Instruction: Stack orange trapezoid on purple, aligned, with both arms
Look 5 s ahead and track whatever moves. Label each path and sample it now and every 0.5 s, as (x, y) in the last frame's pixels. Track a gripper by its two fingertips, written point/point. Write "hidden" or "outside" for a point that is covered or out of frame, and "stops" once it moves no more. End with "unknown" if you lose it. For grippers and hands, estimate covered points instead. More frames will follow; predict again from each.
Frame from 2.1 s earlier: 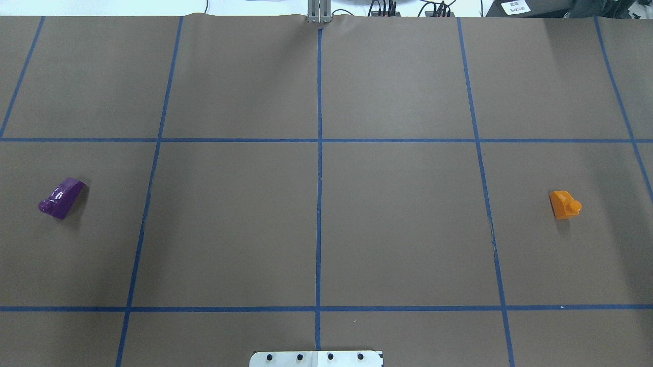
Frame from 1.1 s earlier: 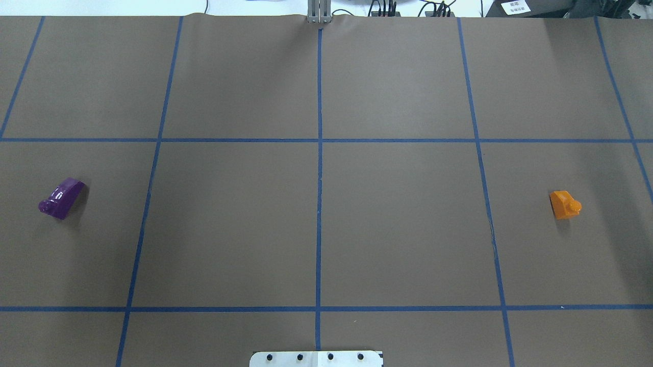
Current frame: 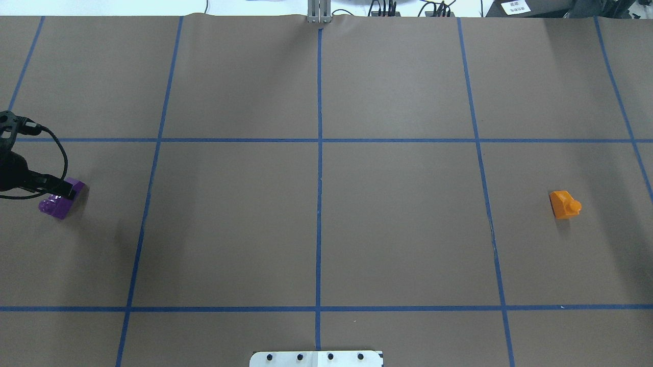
purple trapezoid block: (62, 198) (62, 198) (64, 198) (79, 198) (161, 168) (274, 163) (314, 163) (325, 167) stops
robot's left gripper: (38, 187)/(73, 195) (40, 192)/(76, 200) (54, 201)/(80, 207) (73, 202)/(85, 205) (154, 171)/(168, 173) (265, 165)/(279, 169) (319, 162)/(332, 167) (317, 167)/(330, 171) (314, 167)/(331, 173) (304, 146)/(339, 158) (298, 134)/(334, 144)
robot's right gripper: outside outside outside outside outside outside outside outside outside outside (628, 169)/outside

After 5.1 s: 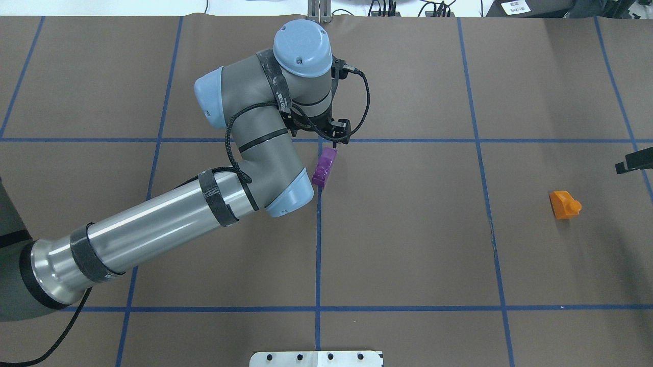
orange trapezoid block: (564, 205) (564, 205) (564, 205) (562, 204) (559, 203) (501, 171) (409, 138) (342, 146) (323, 158) (317, 157) (317, 157)
robot's left gripper: (297, 133)/(334, 143) (296, 129)/(333, 139) (295, 127)/(332, 138) (288, 131)/(325, 141) (281, 130)/(317, 141) (222, 125)/(259, 136) (133, 113)/(170, 128) (51, 106)/(87, 123) (43, 108)/(80, 125) stops
robot's right gripper: (620, 172)/outside (571, 190)/(607, 190) (553, 202)/(589, 201) (554, 209)/(577, 207) (550, 210)/(563, 209) (491, 171)/(506, 170) (396, 138)/(412, 140) (327, 147)/(342, 151) (320, 159)/(333, 165) (312, 156)/(325, 162) (312, 156)/(325, 161)

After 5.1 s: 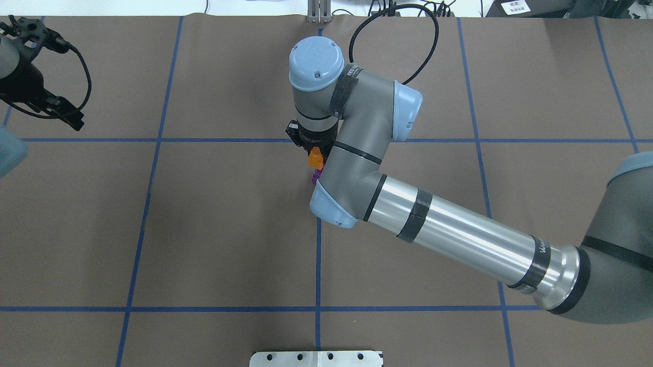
orange trapezoid block: (317, 157) (318, 162) (318, 167) (319, 170) stops
robot's left gripper: (43, 109)/(79, 126) (43, 110)/(79, 127) (43, 110)/(80, 127) (43, 110)/(79, 127) (43, 111)/(79, 128) (43, 111)/(80, 128) (25, 101)/(62, 117) outside outside outside outside
robot's right gripper: (313, 156)/(325, 161) (314, 161)/(327, 166) (314, 165)/(327, 170) (314, 171)/(327, 176) (313, 174)/(327, 179) (300, 162)/(334, 175) (354, 124)/(394, 137) (526, 99)/(568, 101) (641, 119)/outside outside outside

